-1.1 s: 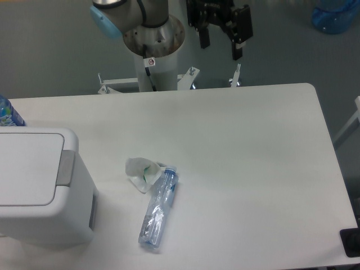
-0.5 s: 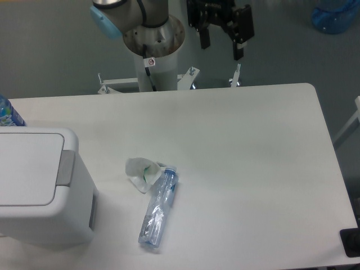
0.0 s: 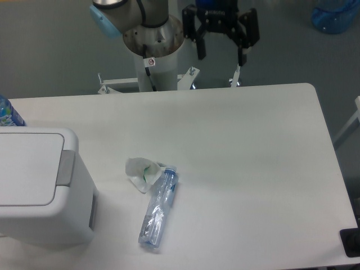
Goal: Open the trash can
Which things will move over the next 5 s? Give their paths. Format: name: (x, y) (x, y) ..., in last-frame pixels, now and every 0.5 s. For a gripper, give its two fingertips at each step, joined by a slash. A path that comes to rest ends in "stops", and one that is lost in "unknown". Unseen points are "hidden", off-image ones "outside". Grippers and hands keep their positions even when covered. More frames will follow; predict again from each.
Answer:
gripper: (244, 62)/(206, 57) (220, 95)/(177, 94) (183, 134)/(138, 133) (150, 159)/(104, 158) (135, 165)/(89, 164) (122, 173)/(77, 170) (116, 175)/(72, 172) (116, 176)/(72, 172) (116, 176)/(72, 173) (116, 177)/(72, 174) (115, 175)/(69, 171)

